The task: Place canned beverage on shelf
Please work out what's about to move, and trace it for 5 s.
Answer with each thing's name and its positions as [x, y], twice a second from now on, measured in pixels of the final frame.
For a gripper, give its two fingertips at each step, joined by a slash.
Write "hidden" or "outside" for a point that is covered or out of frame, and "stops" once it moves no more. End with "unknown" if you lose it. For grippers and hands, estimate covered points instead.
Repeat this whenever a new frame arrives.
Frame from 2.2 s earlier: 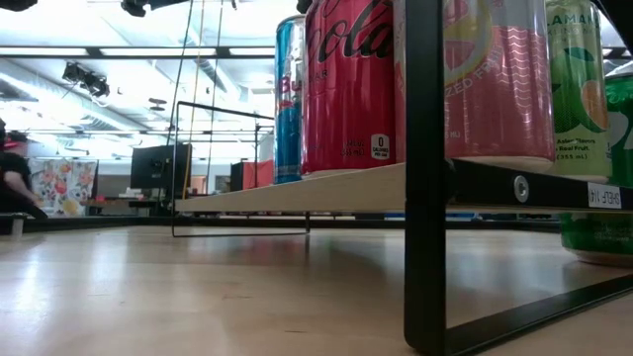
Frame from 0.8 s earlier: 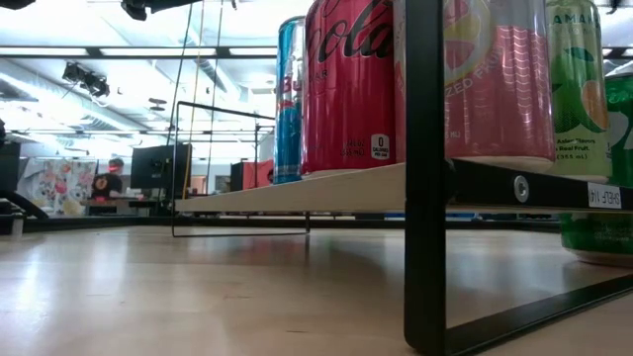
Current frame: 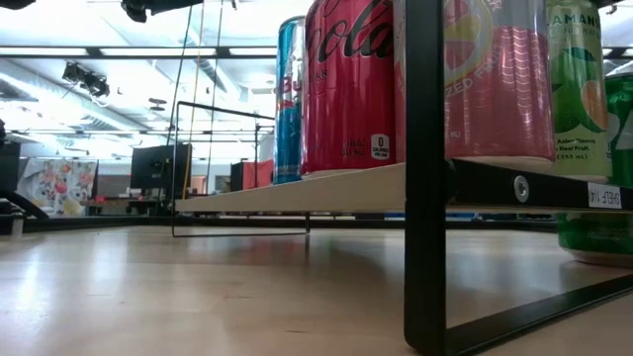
green Sprite can: [610, 169] [613, 169] [616, 169] hidden hidden hidden hidden hidden [263, 92] [261, 119] [255, 136]
robot's left gripper: outside outside outside outside outside outside [202, 3]/outside outside stops
robot's right gripper: outside/[555, 90] outside/[562, 105] outside/[558, 93] [630, 73]/[550, 85] [522, 82]/[485, 85] [431, 55]/[410, 58] [362, 55]/[356, 65] [317, 52]/[315, 66] [271, 24]/[276, 47] [273, 64]/[279, 78] [264, 74]/[270, 90]

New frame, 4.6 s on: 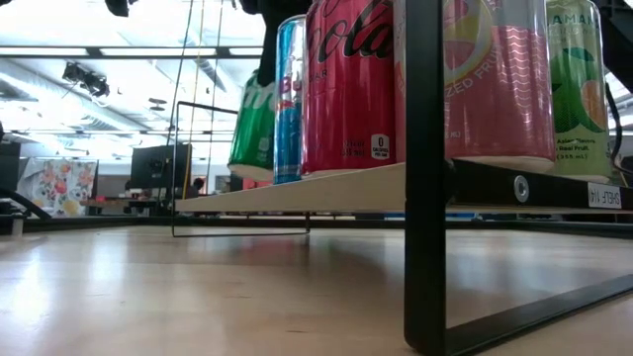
green Sprite can: [260, 125] [253, 139] stops
blue and silver Red Bull can: [307, 102] [307, 102] [307, 102] [307, 102] [307, 102] [300, 103] [282, 105] [273, 114] [276, 115] stops
robot's right gripper: [270, 67]/[277, 81] [266, 80]/[272, 95] [261, 80]/[267, 96] [269, 33]/[273, 57] outside/[290, 15] [320, 20]/[301, 50] [293, 37]/[285, 57] [278, 46]/[278, 66] [281, 45]/[281, 67] [288, 18]/[288, 41] outside

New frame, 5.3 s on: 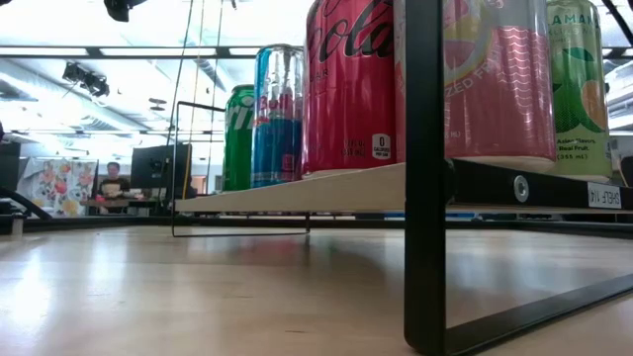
red Coca-Cola can: [356, 84] [358, 84] [365, 90] [363, 93] [364, 94] [358, 94] [345, 94] [330, 95] [315, 95] stops
robot's right gripper: outside outside/[329, 13] [358, 17]/[330, 45] [309, 1]/[288, 27] outside/[349, 31] [389, 13]/[359, 46] [355, 7]/[322, 37] [346, 13]/[315, 38] [347, 13]/[318, 40] outside/[312, 20] outside/[347, 7]

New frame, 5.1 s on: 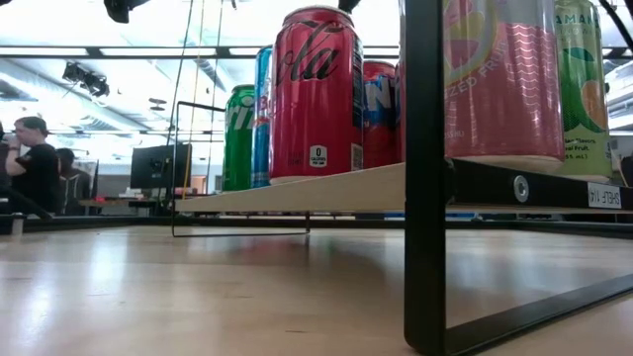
robot's right gripper: outside outside outside outside/[303, 16] outside/[307, 21] outside/[319, 39] outside/[313, 26] outside outside outside outside/[436, 6]

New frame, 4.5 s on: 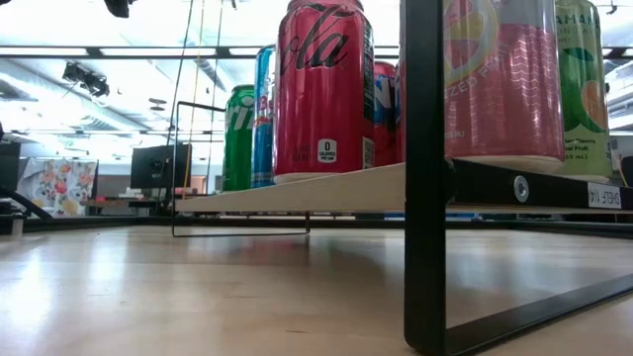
robot's left gripper: outside outside outside outside outside outside [188, 32]/[181, 12] [184, 71]/[179, 57] [185, 74]/[181, 64] stops
robot's right gripper: outside outside/[436, 6] outside/[444, 21] [474, 20]/[461, 50] [483, 29]/[470, 60] [480, 33]/[470, 64] [480, 33]/[470, 64] [480, 33]/[470, 64] [482, 15]/[471, 50] [501, 0]/[482, 43] [492, 37]/[481, 74]

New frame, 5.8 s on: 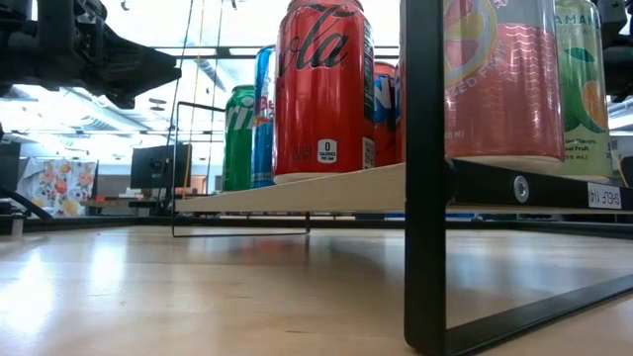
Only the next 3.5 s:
robot's left gripper: [185, 74]/[181, 64] [185, 82]/[181, 72] [173, 117]/[169, 108] [166, 93]/[162, 82] stops

